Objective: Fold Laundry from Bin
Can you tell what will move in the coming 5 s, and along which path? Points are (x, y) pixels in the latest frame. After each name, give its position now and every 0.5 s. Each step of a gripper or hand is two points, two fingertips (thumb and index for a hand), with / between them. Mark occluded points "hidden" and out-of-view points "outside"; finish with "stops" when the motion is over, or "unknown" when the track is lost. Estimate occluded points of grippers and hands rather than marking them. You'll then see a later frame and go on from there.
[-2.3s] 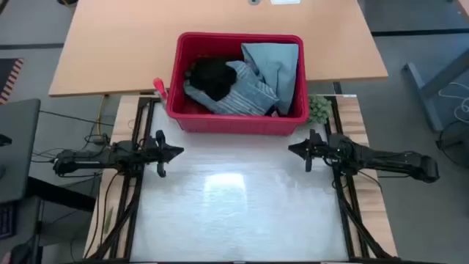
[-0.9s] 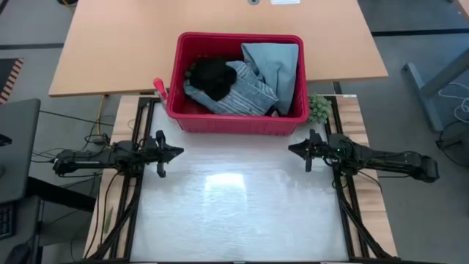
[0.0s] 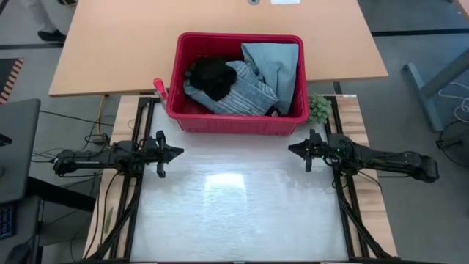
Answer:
light blue jeans: (273, 76) (273, 76) (273, 76) (273, 76) (273, 76) (273, 76) (273, 76) (272, 75) (268, 75) (263, 77) (264, 85)
human hand: outside outside outside outside outside outside (238, 241)/(248, 225) (235, 232)/(246, 216) (225, 241)/(234, 227) outside outside
robot's left gripper: (184, 151)/(184, 151) (184, 152)/(184, 152) (182, 142)/(182, 142) (176, 133)/(176, 133) (205, 117)/(205, 117) (252, 80)/(253, 87) (263, 62)/(261, 70) (259, 63)/(258, 67) (250, 68)/(250, 68) (225, 26)/(225, 26) (225, 77)/(226, 77)
robot's right gripper: (288, 149)/(288, 147) (288, 149)/(288, 147) (288, 149)/(288, 147) (286, 137)/(287, 135) (276, 115)/(277, 113) (275, 129)/(276, 127) (275, 132)/(275, 130) stops

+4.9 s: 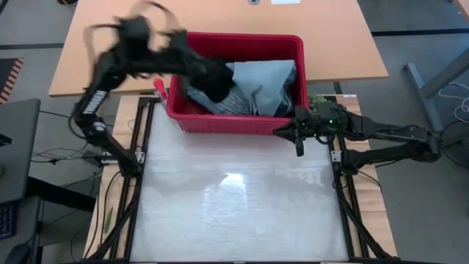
light blue jeans: (264, 85) (264, 85) (264, 85) (263, 83) (261, 73) (258, 64) (236, 106) (217, 152) (230, 160) (226, 163) (226, 164)
blue striped garment: (229, 94) (229, 94) (229, 94) (229, 94) (228, 93) (226, 92) (224, 89) (221, 86) stops
robot's left gripper: (219, 67)/(219, 67) (241, 78)/(244, 86) (234, 60)/(241, 56) (235, 75)/(242, 70) (252, 80)/(256, 77) (236, 19)/(236, 19) (178, 26)/(178, 26) (195, 159)/(195, 159) (208, 182)/(208, 182) (180, 211)/(180, 211) (177, 221)/(177, 221)
robot's right gripper: (272, 134)/(272, 132) (273, 135)/(273, 133) (274, 140)/(274, 138) (273, 141)/(273, 139) (273, 140)/(273, 138) (275, 141)/(275, 139) (305, 120)/(304, 118) (324, 114)/(323, 110) (304, 131)/(303, 128) (267, 155)/(266, 152) (263, 177)/(263, 175)

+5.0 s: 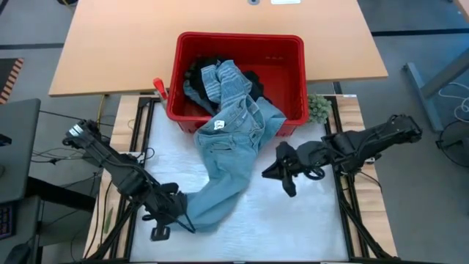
light blue jeans: (226, 164) (226, 164) (226, 164) (226, 164) (226, 164) (226, 165) (225, 167) (222, 173) (220, 187) stops
robot's left gripper: (177, 221)/(177, 221) (169, 223)/(171, 230) (179, 221)/(181, 228) (221, 153)/(223, 163) (213, 132)/(216, 142) (209, 135)/(211, 144) (207, 152)/(208, 153) (216, 175)/(216, 175) (199, 212)/(199, 212) (190, 238)/(190, 238) (187, 248)/(187, 249)
robot's right gripper: (263, 177)/(263, 175) (274, 181)/(274, 178) (279, 183)/(279, 180) (277, 183)/(277, 181) (276, 185)/(277, 183) (276, 185)/(276, 182) (276, 184)/(276, 182) (281, 188)/(281, 186) (255, 177)/(256, 173) (231, 197)/(231, 184) (219, 213)/(218, 201)

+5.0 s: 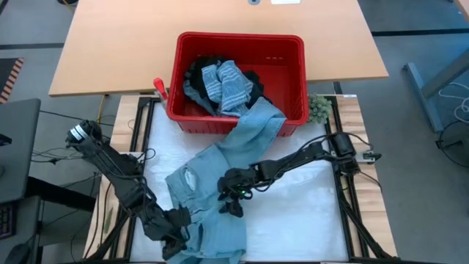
light blue jeans: (220, 191) (220, 191) (220, 191) (220, 191) (223, 189) (230, 174) (246, 165) (256, 167) (258, 170) (261, 170) (263, 172)
robot's left gripper: (187, 248)/(187, 249) (186, 235)/(186, 244) (179, 224)/(179, 234) (175, 214)/(176, 225) (174, 200)/(175, 212) (179, 193)/(181, 204) (190, 191)/(194, 201) (217, 176)/(221, 185) (226, 177)/(227, 187) (234, 185)/(233, 196) (238, 186)/(238, 196)
robot's right gripper: (219, 213)/(218, 201) (228, 206)/(228, 194) (222, 191)/(221, 178) (215, 208)/(212, 196) (224, 206)/(224, 203) (228, 158)/(228, 157) (258, 144)/(257, 142) (267, 157)/(266, 155) (265, 163)/(265, 161) (262, 172)/(261, 170) (261, 188)/(259, 182)

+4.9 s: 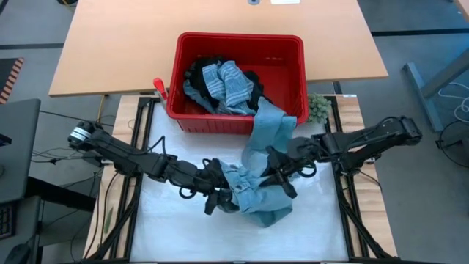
light blue jeans: (263, 172) (263, 171) (263, 171) (267, 173) (275, 177) (277, 169) (278, 169) (276, 167) (275, 162) (276, 156) (270, 153)
robot's left gripper: (239, 187)/(240, 197) (234, 180)/(237, 187) (237, 176)/(239, 180) (235, 171)/(236, 172) (216, 163)/(218, 171) (228, 164)/(228, 173) (248, 159)/(250, 175) (251, 149)/(251, 165) (252, 151)/(252, 152) (257, 142)/(257, 143) (251, 130)/(251, 130)
robot's right gripper: (259, 187)/(258, 183) (262, 185)/(258, 174) (255, 186)/(251, 174) (257, 174)/(257, 173) (292, 170)/(291, 169) (302, 147)/(301, 145) (300, 147)/(299, 145) (298, 145)/(297, 143) (292, 144)/(291, 142) (297, 144)/(290, 131) (308, 148)/(300, 128)

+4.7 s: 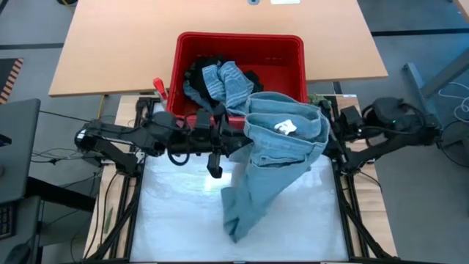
light blue jeans: (276, 153) (266, 153) (256, 156) (262, 162) (273, 169) (282, 175) (274, 180) (266, 185) (265, 184) (266, 182) (265, 175)
robot's left gripper: (254, 135)/(254, 136) (249, 130)/(249, 130) (238, 134)/(238, 134) (232, 127)/(231, 138) (254, 150)/(256, 166) (242, 189)/(242, 190) (218, 211)/(218, 211) (213, 213)/(213, 213) (215, 202)/(214, 203) (221, 176)/(221, 176) (227, 168)/(227, 169)
robot's right gripper: (305, 147)/(297, 128) (299, 148)/(291, 127) (271, 146)/(268, 133) (286, 130)/(286, 129) (288, 145)/(288, 144) (280, 179)/(280, 175) (279, 183)/(276, 170) (239, 167)/(233, 159) (224, 178)/(215, 172) (222, 187)/(212, 180) (224, 168)/(219, 163)

